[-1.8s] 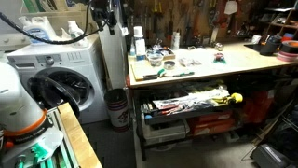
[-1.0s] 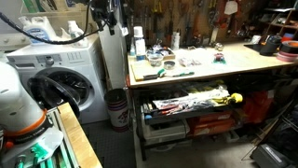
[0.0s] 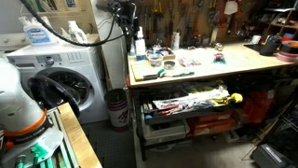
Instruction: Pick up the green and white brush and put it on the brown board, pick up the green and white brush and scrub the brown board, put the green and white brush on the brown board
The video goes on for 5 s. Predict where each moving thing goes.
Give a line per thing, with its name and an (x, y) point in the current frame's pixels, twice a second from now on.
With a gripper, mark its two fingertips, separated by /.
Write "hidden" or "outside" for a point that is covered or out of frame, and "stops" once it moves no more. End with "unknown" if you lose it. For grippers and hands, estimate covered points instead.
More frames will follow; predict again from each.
gripper: (137, 40)/(127, 36) (154, 48)/(144, 43) (158, 50)/(149, 44) (159, 51)/(150, 45) (169, 58)/(161, 52) (178, 65)/(170, 59) (179, 64)/(172, 58) (186, 68)/(179, 63) (188, 75)/(182, 70) (188, 77)/(185, 73) (187, 77)/(186, 75)

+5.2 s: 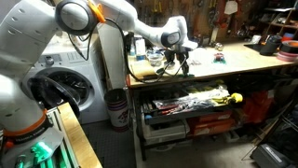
green and white brush: (174, 74) (168, 72) (162, 72) (156, 71) (145, 66) (143, 65) (144, 69) stops
gripper: (186, 77)/(185, 75) (180, 78)/(179, 76) (173, 79)/(172, 79) (168, 80)/(167, 79) (152, 76)/(152, 76) (152, 71)/(152, 71) (156, 71)/(155, 70) (162, 69)/(160, 65) (161, 66)/(159, 60) (161, 65)/(157, 59) (161, 66)/(156, 59)

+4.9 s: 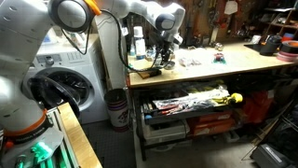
gripper: (162, 65)/(157, 58) (159, 69)/(154, 62) (157, 70)/(155, 66) (155, 70)/(154, 67) (149, 64)/(148, 62) (156, 65)/(156, 63) (159, 71)/(159, 69) (158, 69)/(159, 64) (152, 68)/(152, 63) (155, 67)/(155, 62) (155, 69)/(154, 64)

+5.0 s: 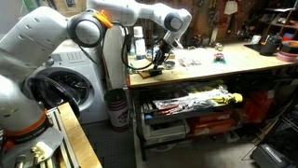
green and white brush: (146, 70) (146, 70) (145, 70) (146, 69) (150, 64) (153, 59) (157, 54) (161, 50) (165, 46) (167, 47) (163, 44)
gripper: (155, 69)/(154, 64) (151, 71)/(150, 66) (150, 72)/(149, 70) (150, 71)/(150, 70) (154, 63)/(153, 62) (161, 53)/(159, 52) (164, 50)/(162, 50) (169, 40)/(167, 41) (170, 37)/(167, 38) (171, 39)/(168, 40) (166, 35)/(164, 37)

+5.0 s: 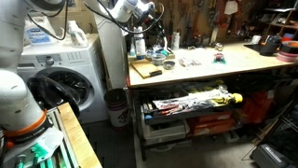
green and white brush: (163, 44) (158, 43) (153, 43) (150, 46) (147, 45) (144, 48) (142, 55) (141, 59) (142, 57) stops
gripper: (166, 35)/(164, 37) (162, 32)/(160, 35) (152, 38)/(151, 41) (151, 38)/(149, 40) (148, 37)/(147, 39) (144, 39)/(143, 42) (143, 47)/(142, 49) stops

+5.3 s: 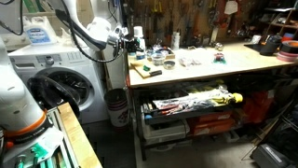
green and white brush: (142, 57) (141, 58) (139, 56) (138, 55) (140, 57) (137, 59) (136, 54) (140, 49) (144, 52) (145, 54) (142, 53)
gripper: (144, 49)/(143, 51) (144, 50)/(143, 52) (139, 48)/(138, 49) (140, 47)/(139, 49) (143, 48)/(142, 50) (141, 51)/(140, 52) (138, 46)/(137, 48) (142, 41)/(141, 43) (148, 39)/(147, 41) (147, 48)/(146, 50) (140, 45)/(139, 46)

